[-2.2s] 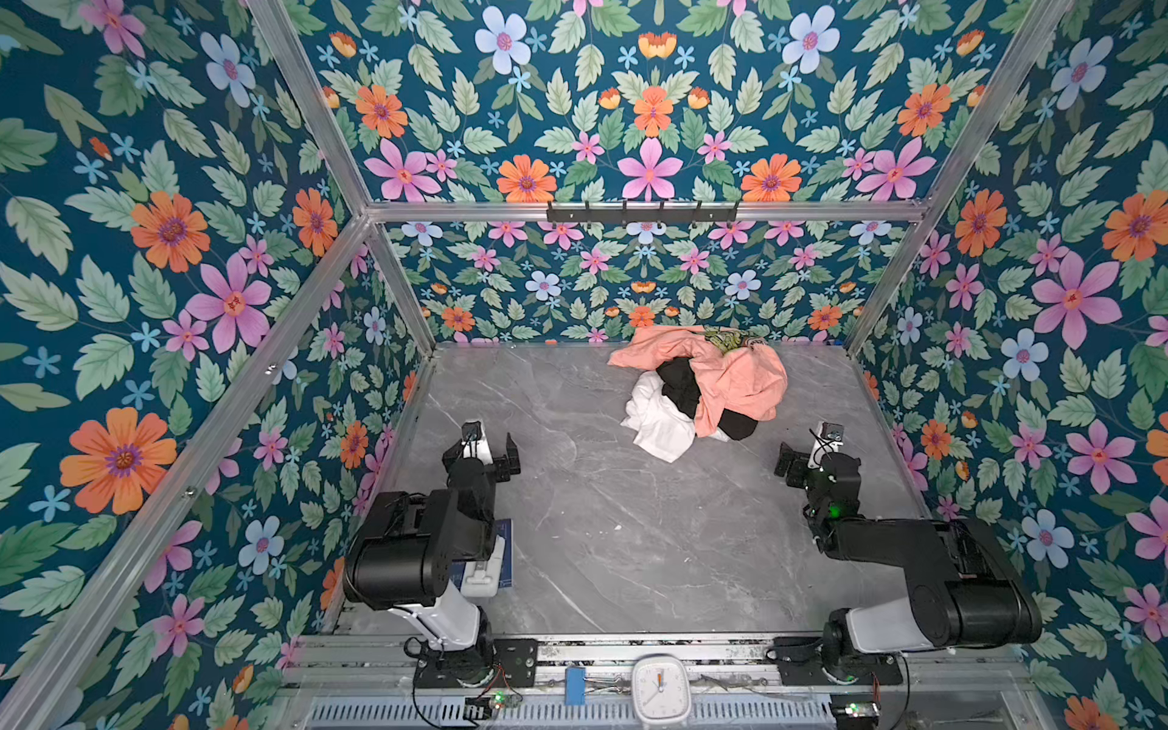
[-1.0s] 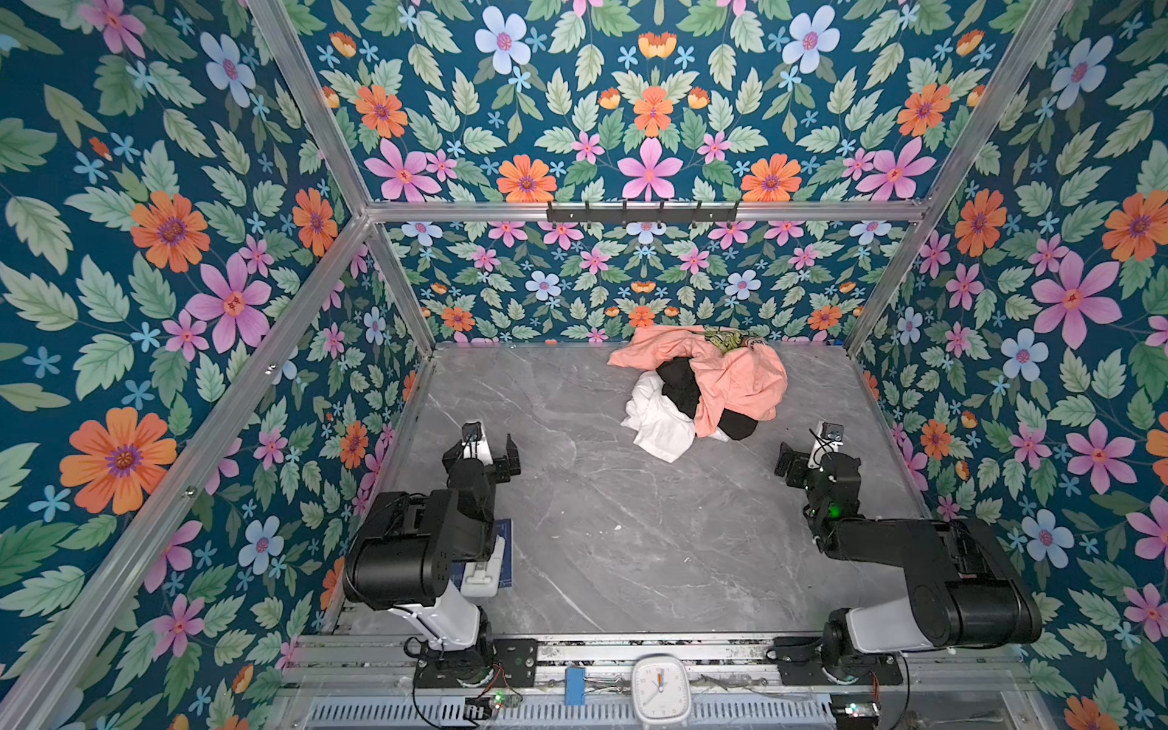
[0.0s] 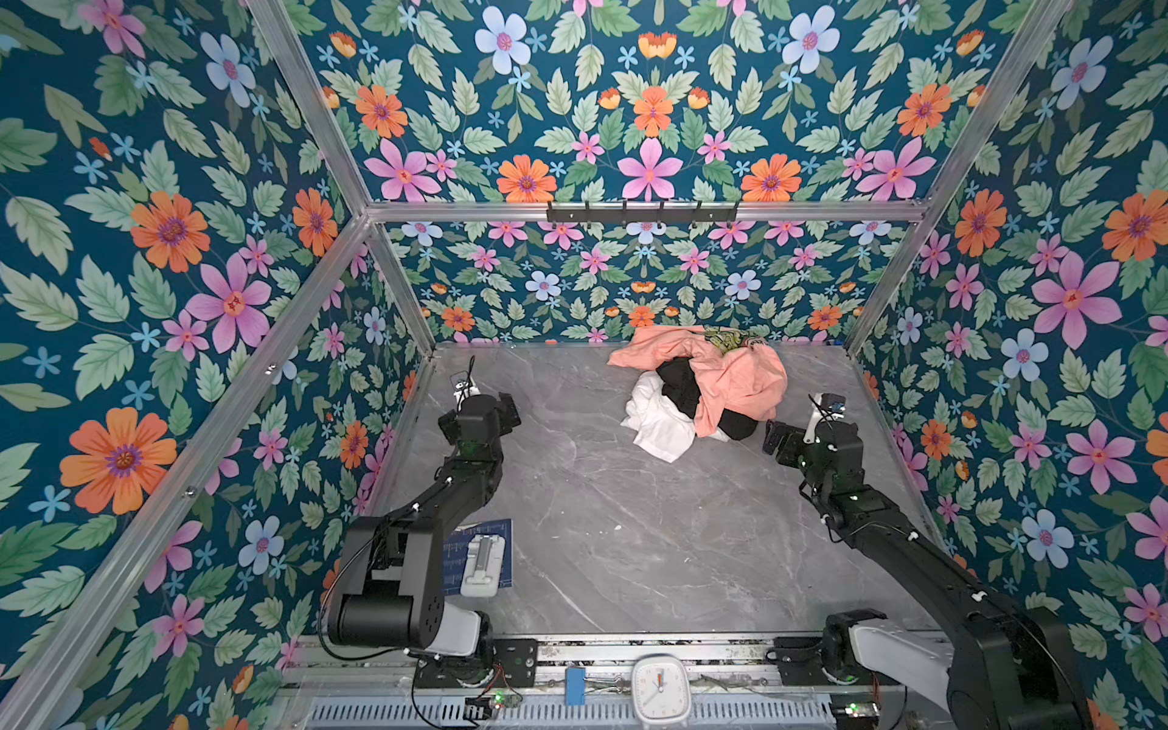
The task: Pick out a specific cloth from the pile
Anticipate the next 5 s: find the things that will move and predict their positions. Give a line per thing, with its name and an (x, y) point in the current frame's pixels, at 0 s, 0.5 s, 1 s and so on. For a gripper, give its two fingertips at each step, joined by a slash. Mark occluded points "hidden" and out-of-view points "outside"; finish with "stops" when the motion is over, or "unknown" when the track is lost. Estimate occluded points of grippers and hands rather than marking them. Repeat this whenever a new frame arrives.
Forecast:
robot's left gripper: (456, 411)/(499, 397) (537, 409)/(576, 403) (585, 401)/(609, 399) (612, 403)/(628, 402) (623, 406)/(633, 404) (628, 407)/(633, 406) (631, 405)/(631, 405) (635, 393)/(635, 393) (648, 377)/(648, 377) (657, 365)/(657, 365) (656, 357)/(656, 357)
robot's right gripper: (770, 422)/(814, 434) (729, 421)/(771, 427) (706, 424)/(745, 423) (701, 427)/(740, 425) (699, 425)/(738, 424) (699, 425)/(737, 424) (700, 428)/(738, 427) (700, 426)/(738, 426) stops

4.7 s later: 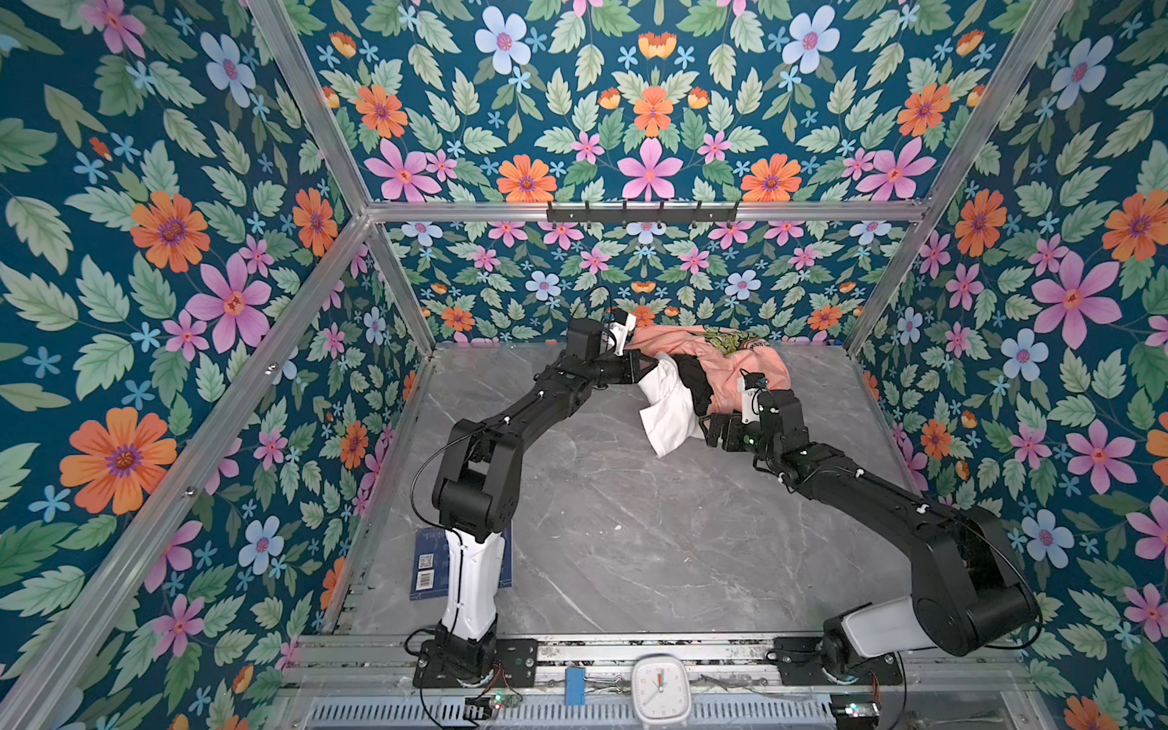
white cloth: (668, 409) (668, 405) (669, 405) (669, 404) (667, 400) (654, 392) (646, 382) (628, 384) (617, 387) stops
black cloth: (701, 396) (703, 394) (704, 394) (704, 394) (704, 393) (703, 391) (703, 391) (688, 407) (680, 416) (675, 421) (672, 423)
robot's left gripper: (657, 362)/(657, 362) (656, 348)/(656, 348) (659, 333)/(659, 333) (658, 320)/(658, 320) (654, 306)/(654, 306) (650, 285)/(650, 285) (648, 268)/(648, 268) (642, 253)/(643, 253) stops
robot's right gripper: (701, 420)/(739, 421) (703, 416)/(742, 417) (705, 413)/(743, 414) (705, 414)/(744, 415) (708, 411)/(747, 411) (711, 406)/(751, 406) (712, 408)/(752, 408) (713, 404)/(753, 404) (696, 412)/(735, 406) (641, 424)/(675, 403) (625, 420)/(655, 399)

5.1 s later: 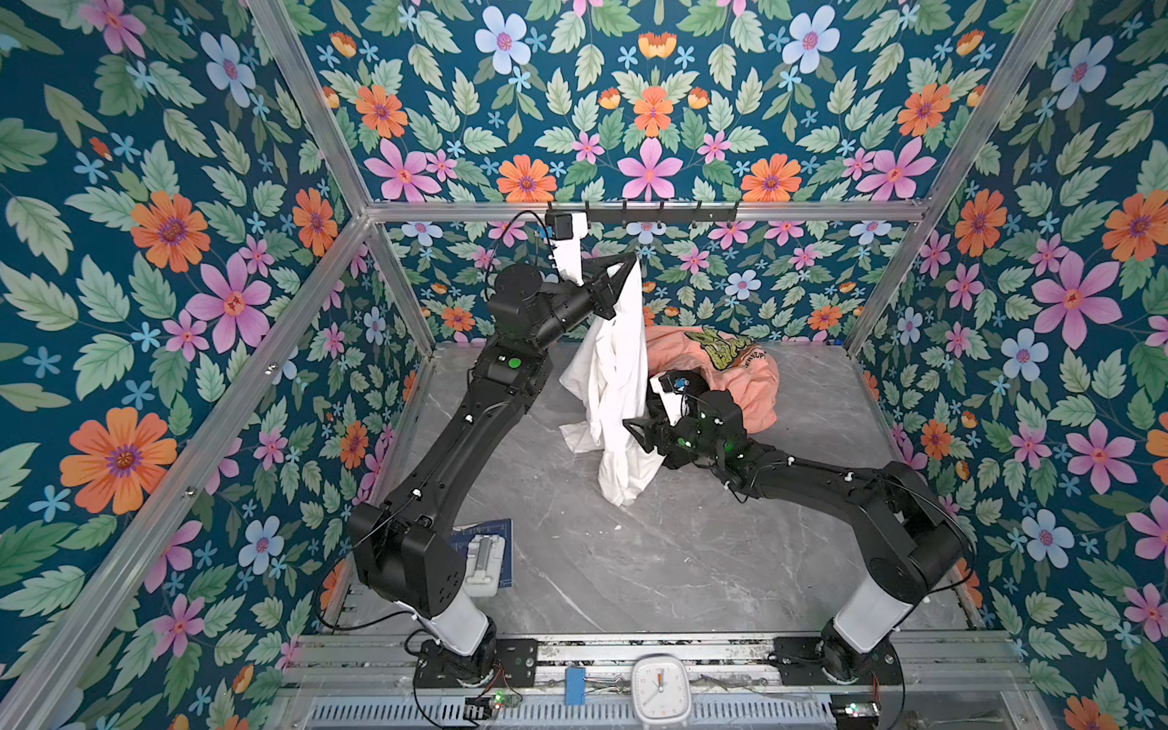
white cloth: (613, 387) (613, 389) (617, 387) (622, 383) (645, 383) (657, 391) (670, 410) (679, 434) (679, 457) (675, 481) (677, 506)
robot's left gripper: (634, 255)/(634, 255) (631, 258)/(632, 258) (620, 256)/(620, 256) (606, 249)/(607, 249) (595, 242)/(595, 243) (580, 240)/(581, 241) (573, 266)/(573, 266) (565, 308)/(565, 309) (562, 319)/(562, 319) (578, 369)/(578, 369) (575, 424)/(576, 424)
robot's right gripper: (625, 421)/(648, 403) (631, 413)/(637, 408) (643, 395)/(644, 394) (653, 378)/(654, 377) (675, 361)/(677, 360) (712, 359)/(713, 358) (742, 393)/(743, 391) (760, 415)/(761, 414) (758, 424)/(759, 423) (742, 455)/(744, 454) (750, 482)/(751, 482)

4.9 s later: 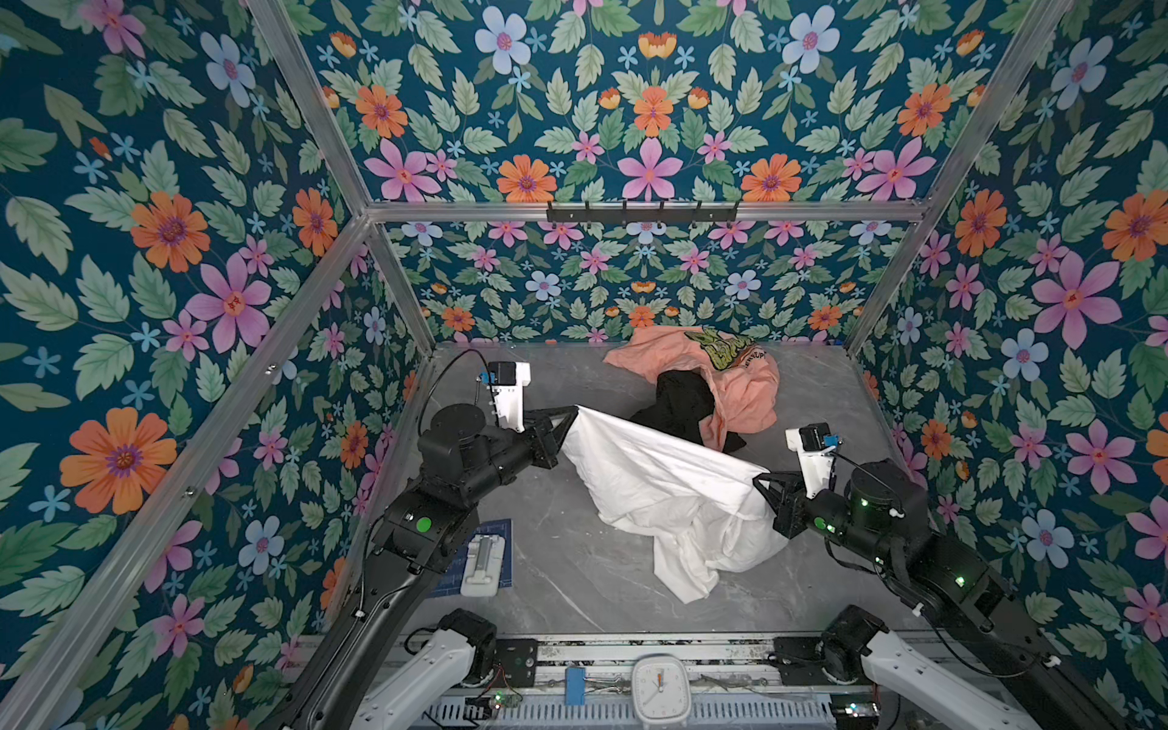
white cloth: (677, 500) (677, 522) (669, 530) (665, 534) (665, 537) (668, 537) (668, 538) (668, 540) (667, 547) (666, 555) (665, 562)
robot's left gripper: (577, 410)/(577, 410) (572, 465)/(573, 465) (569, 518)/(569, 518) (571, 536)/(571, 536) (558, 513)/(583, 506) (559, 487)/(589, 482) (625, 474)/(647, 476) (650, 472)/(664, 474) (644, 494)/(657, 496) (627, 518)/(640, 519) (617, 527)/(630, 528)
robot's right gripper: (749, 476)/(751, 475) (753, 500)/(754, 500) (746, 536)/(748, 536) (739, 558)/(741, 558) (737, 534)/(769, 542) (743, 509)/(782, 516) (712, 491)/(751, 497) (702, 505)/(738, 513) (701, 514)/(736, 523) (700, 516)/(733, 524) (699, 526)/(732, 536)

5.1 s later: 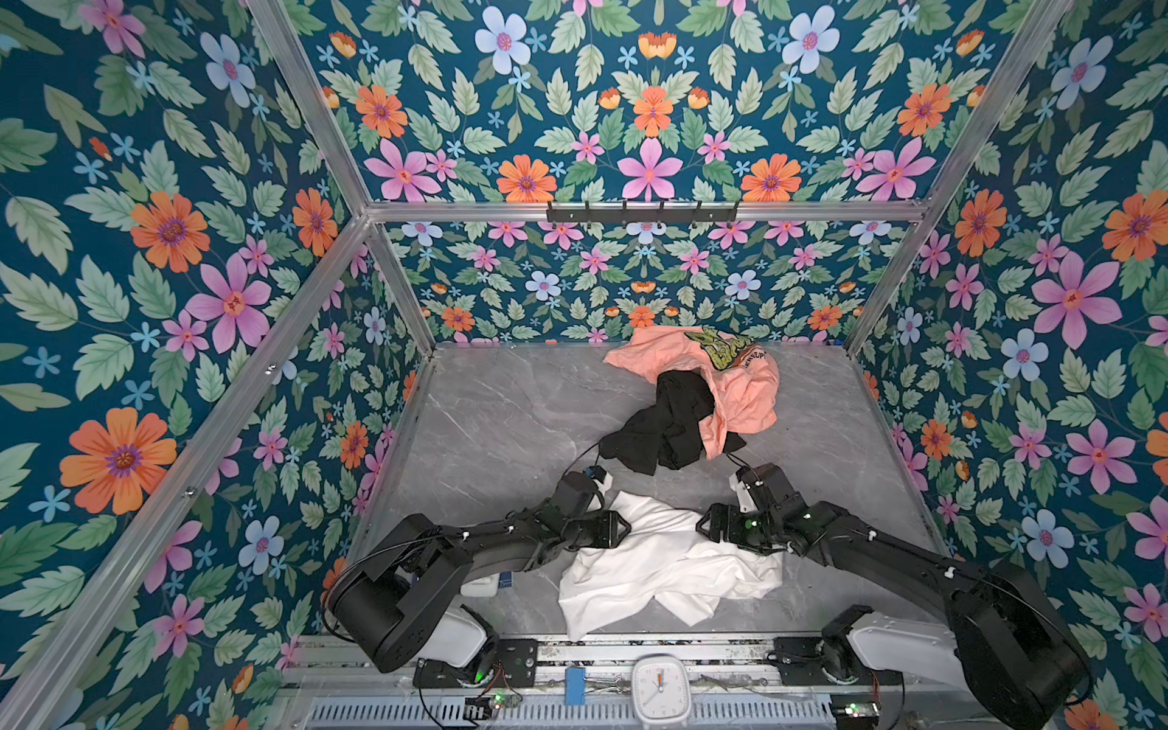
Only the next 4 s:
robot's left gripper: (615, 529)/(629, 530) (610, 531)/(625, 532) (607, 531)/(623, 531) (607, 522)/(623, 523) (566, 475)/(595, 474) (491, 454)/(538, 451) (453, 453)/(493, 447) (455, 449)/(499, 441) (455, 445)/(500, 438)
robot's right gripper: (697, 529)/(730, 538) (697, 527)/(730, 536) (704, 532)/(738, 543) (709, 521)/(743, 533) (742, 481)/(786, 485) (764, 456)/(811, 454) (767, 449)/(808, 447) (777, 444)/(823, 447) (778, 444)/(822, 447)

